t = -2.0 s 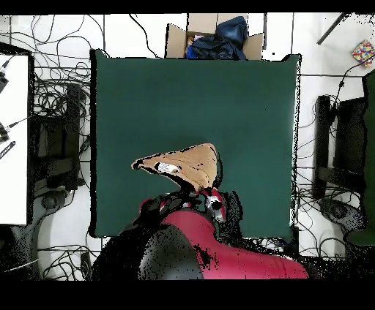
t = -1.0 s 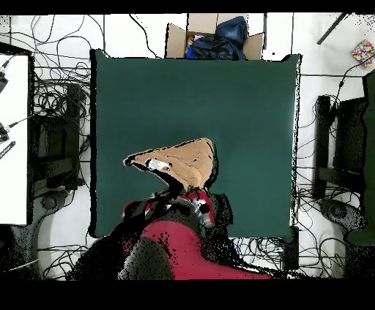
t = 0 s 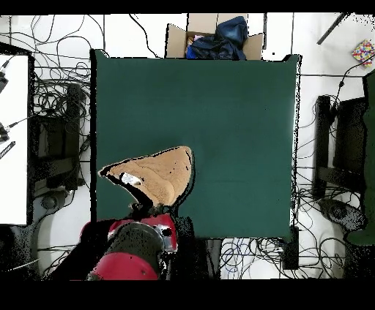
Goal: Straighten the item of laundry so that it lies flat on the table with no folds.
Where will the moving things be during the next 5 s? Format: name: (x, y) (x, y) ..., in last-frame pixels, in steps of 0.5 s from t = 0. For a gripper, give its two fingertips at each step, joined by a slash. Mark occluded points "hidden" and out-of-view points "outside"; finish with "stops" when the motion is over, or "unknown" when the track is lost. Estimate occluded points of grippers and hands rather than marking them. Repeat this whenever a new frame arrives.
tan towel: (155, 177) (148, 189) (138, 197) (126, 199) (120, 199) (118, 198) (114, 200) (115, 202) (115, 206) (114, 212) (105, 215)
gripper: (153, 207)/(153, 207) (142, 220)/(142, 220) (131, 226)/(131, 226) (116, 231)/(116, 231) (110, 232)/(110, 232) (104, 232)/(104, 232) (100, 234)/(100, 234) (102, 234)/(102, 234) (101, 238)/(101, 238) (94, 246)/(94, 246) (82, 251)/(82, 251)

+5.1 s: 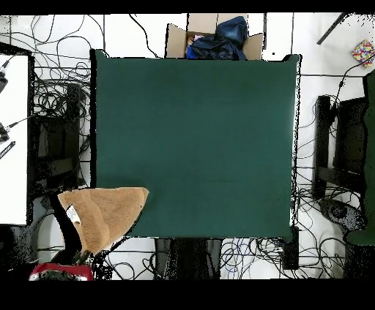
tan towel: (103, 216) (102, 217) (108, 211) (112, 205) (114, 208) (122, 204) (140, 198) (150, 194) (158, 191) (168, 189) (170, 182)
gripper: (81, 252)/(81, 252) (78, 253)/(78, 253) (88, 243)/(88, 243) (96, 235)/(96, 235) (100, 236)/(100, 236) (115, 229)/(115, 229) (140, 219)/(140, 219) (156, 215)/(156, 215) (169, 213)/(169, 213) (181, 209)/(181, 209) (185, 198)/(185, 198)

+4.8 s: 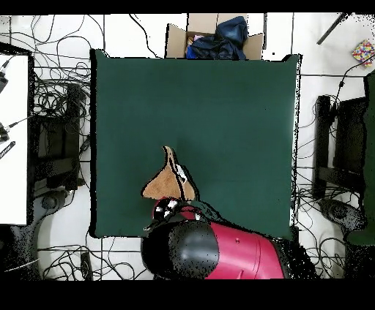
tan towel: (171, 184) (170, 179) (175, 170) (196, 151) (202, 148) (201, 147) (204, 145) (208, 142) stops
gripper: (184, 203)/(184, 203) (185, 193)/(185, 193) (196, 180)/(196, 180) (212, 162)/(212, 162) (217, 154)/(217, 154) (214, 153)/(214, 153) (217, 145)/(217, 145) (214, 138)/(228, 141) (210, 136)/(225, 138) (213, 130)/(227, 131) (223, 113)/(237, 114)

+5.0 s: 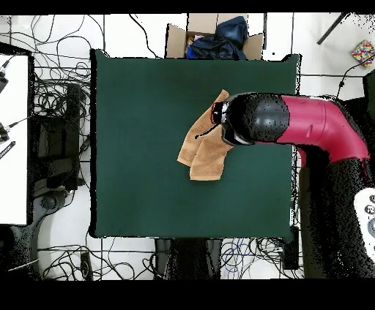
gripper: (224, 112)/(237, 113) (224, 106)/(238, 106) (228, 107)/(242, 108) (231, 109)/(245, 111) (232, 107)/(246, 109) (224, 105)/(238, 107) (213, 106)/(226, 108) (209, 106)/(221, 108) (200, 108)/(213, 109) (201, 113)/(213, 115) (202, 112)/(214, 114)

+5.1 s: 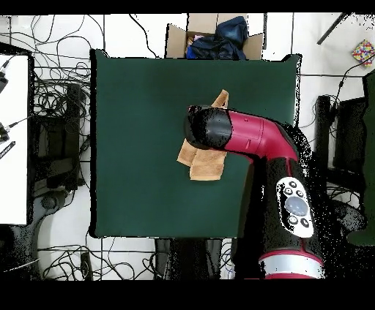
gripper: (201, 113)/(213, 115) (201, 114)/(213, 116) (202, 116)/(214, 119) (209, 125)/(220, 127) (214, 140)/(225, 143) (211, 143)/(223, 147) (207, 140)/(218, 145) (201, 137)/(212, 142) (196, 135)/(206, 140) (193, 137)/(203, 142) (193, 138)/(203, 142)

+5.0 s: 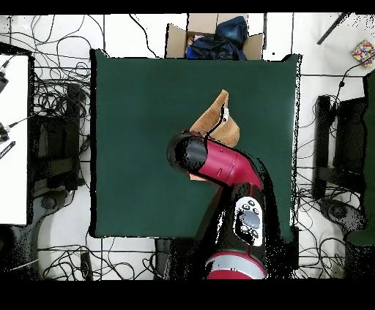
tan towel: (209, 140) (209, 140) (210, 140) (210, 139) (210, 139) (207, 138) (195, 125) (188, 123) (180, 133) (168, 147) (159, 152)
gripper: (194, 137)/(204, 142) (200, 131)/(210, 135) (205, 124)/(215, 129) (210, 126)/(210, 126) (212, 124)/(212, 124) (209, 121)/(209, 121) (201, 131)/(201, 131) (189, 132)/(189, 132) (182, 147)/(182, 147) (163, 162)/(163, 162) (149, 171)/(149, 171)

